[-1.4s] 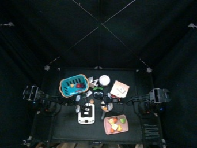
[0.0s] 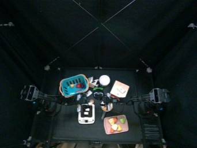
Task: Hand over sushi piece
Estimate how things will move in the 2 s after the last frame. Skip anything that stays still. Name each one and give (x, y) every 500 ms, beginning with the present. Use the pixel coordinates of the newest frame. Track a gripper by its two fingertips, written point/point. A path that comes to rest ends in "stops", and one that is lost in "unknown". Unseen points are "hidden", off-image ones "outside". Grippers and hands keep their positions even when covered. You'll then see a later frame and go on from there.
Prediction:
white sushi piece: (90, 104) (95, 103) (97, 103) stops
left gripper: (90, 106)/(90, 102) (95, 105)/(95, 101) (97, 104)/(97, 101) stops

